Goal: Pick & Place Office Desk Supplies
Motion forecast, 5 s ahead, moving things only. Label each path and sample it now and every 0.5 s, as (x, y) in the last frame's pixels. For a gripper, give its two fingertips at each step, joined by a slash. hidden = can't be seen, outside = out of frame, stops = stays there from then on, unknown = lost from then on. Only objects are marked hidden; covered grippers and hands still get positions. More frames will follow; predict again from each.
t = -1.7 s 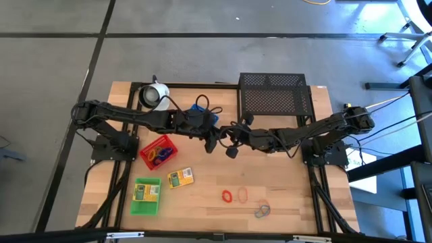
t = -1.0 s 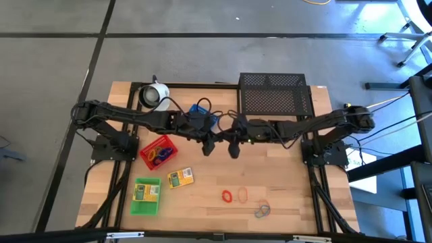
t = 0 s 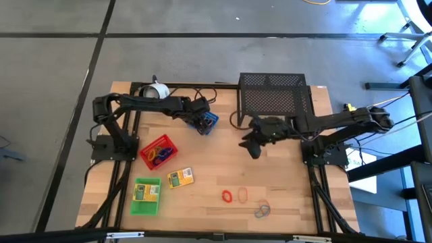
thin orange rubber band: (242, 195) (242, 195) (242, 195) hidden hidden hidden hidden hidden hidden hidden (218, 133)
robot's left gripper: (200, 121)/(200, 121) (196, 120)/(198, 124) (193, 117)/(196, 123) (194, 114)/(197, 119) (194, 117)/(196, 123) (195, 123)/(197, 129) (195, 124)/(197, 131) (195, 124)/(197, 131) (195, 124)/(197, 131) (196, 131)/(196, 138) (211, 129)/(211, 140)
robot's right gripper: (239, 145)/(242, 139) (244, 173)/(247, 168) (249, 191)/(253, 186) (243, 196)/(245, 190) (240, 189)/(242, 183) (239, 190)/(241, 183) (238, 188)/(240, 181) (241, 192)/(242, 185) (242, 189)/(242, 188) (233, 162)/(233, 162) (221, 126)/(221, 125)

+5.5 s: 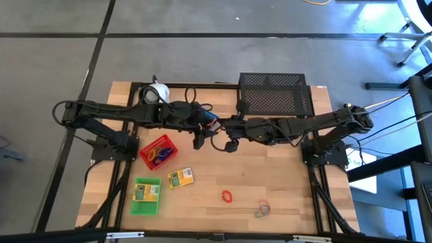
thin orange rubber band: (213, 126) (211, 126) hidden (203, 124) (203, 123) (203, 123) (203, 123) hidden hidden hidden hidden
thin orange rubber band: (264, 206) (264, 206) (264, 206) (264, 206) hidden hidden hidden hidden hidden (241, 154) (225, 134)
grey rubber band: (263, 211) (263, 211) (263, 211) (263, 211) hidden hidden hidden hidden hidden (244, 183) (244, 184)
robot's left gripper: (216, 122)/(218, 133) (219, 124)/(219, 125) (204, 118)/(204, 118) (197, 118)/(198, 119) (196, 114)/(199, 120) (201, 113)/(203, 119) (201, 117)/(204, 124) (201, 117)/(203, 124) (201, 118)/(204, 125) (214, 130)/(213, 138) (221, 125)/(220, 137)
robot's right gripper: (217, 119)/(217, 119) (218, 120)/(218, 119) (233, 139)/(236, 129) (249, 170)/(254, 162) (264, 198)/(266, 189) (266, 205)/(265, 195) (262, 203)/(261, 194) (260, 200)/(260, 199) (258, 182)/(258, 181) (247, 143)/(248, 143) (225, 128)/(225, 128)

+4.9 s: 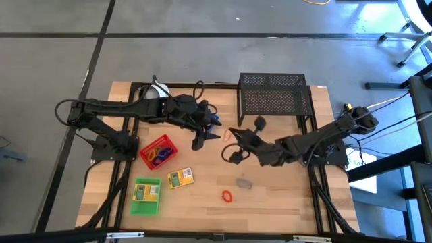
thin orange rubber band: (227, 135) (220, 131) hidden hidden hidden (206, 123) (205, 122) (205, 122) (205, 122) hidden hidden
robot's left gripper: (221, 125)/(220, 137) (221, 128)/(221, 139) (221, 131)/(221, 131) (211, 117)/(211, 118) (203, 115)/(203, 115) (200, 114)/(202, 118) (201, 108)/(203, 114) (196, 108)/(199, 114) (192, 113)/(193, 119) (197, 126)/(198, 136) (211, 125)/(212, 135)
robot's right gripper: (230, 128)/(231, 128) (221, 124)/(221, 124) (219, 127)/(219, 126) (228, 136)/(230, 128) (244, 173)/(246, 165) (248, 185)/(250, 178) (244, 180)/(245, 173) (243, 182)/(243, 175) (242, 174)/(242, 174) (222, 142)/(222, 142) (218, 123)/(218, 123)

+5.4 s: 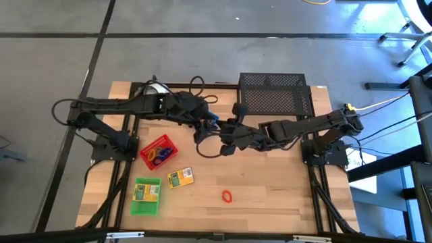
grey rubber band: (213, 126) (212, 126) hidden (201, 124) stops
thick red hair tie: (227, 196) (227, 196) (227, 196) (227, 196) (227, 196) (227, 196) (227, 196) (227, 196) (227, 196) (221, 175) (220, 139)
robot's left gripper: (215, 119)/(217, 128) (215, 124)/(215, 124) (207, 115)/(207, 115) (201, 117)/(202, 118) (193, 109)/(197, 115) (181, 108)/(183, 115) (175, 112)/(177, 120) (180, 115)/(181, 123) (183, 113)/(186, 121) (184, 118)/(185, 126) (201, 131)/(201, 140)
robot's right gripper: (217, 120)/(217, 120) (215, 123)/(216, 122) (219, 130)/(222, 120) (228, 134)/(231, 123) (231, 138)/(234, 129) (234, 168)/(236, 158) (228, 191)/(227, 181) (228, 196)/(226, 186) (227, 191)/(227, 189) (222, 170)/(222, 170) (222, 137)/(222, 136)

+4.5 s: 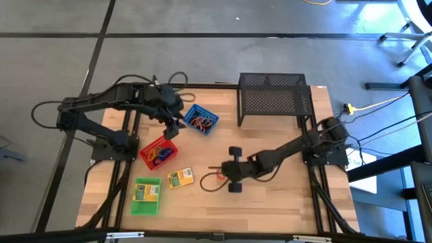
thick red hair tie: (221, 175) (220, 139) (225, 130) (223, 127) (216, 129) (191, 140) (167, 150) hidden hidden hidden (157, 159)
yellow box: (180, 178) (180, 178) (180, 178) (180, 178) (180, 178) (180, 178) (180, 178) (180, 178) (181, 178) (187, 175) (197, 170)
robot's left gripper: (184, 118)/(185, 126) (201, 131)/(201, 140) (220, 123)/(222, 131) (224, 124)/(226, 128) (218, 125)/(219, 125) (171, 135)/(171, 135) (158, 144)/(159, 146) (158, 146)/(162, 151) (178, 165)/(182, 171) (181, 174)/(184, 181) (194, 168)/(197, 176)
robot's right gripper: (222, 170)/(222, 170) (222, 137)/(222, 136) (228, 125)/(228, 124) (227, 124)/(227, 123) (226, 133)/(228, 125) (235, 146)/(237, 134) (236, 146)/(238, 137) (235, 149)/(237, 140) (232, 160)/(232, 150) (232, 167)/(232, 158) (230, 171)/(231, 162)

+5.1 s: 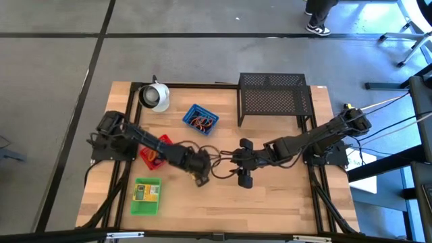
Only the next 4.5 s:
yellow box: (199, 169) (204, 167) (204, 167) (204, 167) (205, 166) (207, 164) (209, 164) (208, 163) (201, 166) (192, 173)
robot's left gripper: (200, 166)/(204, 173) (193, 167)/(196, 175) (191, 161)/(194, 168) (190, 163)/(193, 170) (193, 168)/(196, 174) (194, 168)/(198, 173) (197, 168)/(200, 171) (196, 169)/(196, 169) (195, 167)/(195, 167) (188, 166)/(188, 166)
robot's right gripper: (230, 171)/(231, 162) (229, 174)/(230, 166) (222, 184)/(223, 177) (212, 183)/(213, 176) (211, 172)/(213, 165) (214, 176)/(215, 169) (213, 174)/(214, 167) (214, 176)/(215, 169) (225, 172)/(226, 164) (219, 173)/(221, 165)

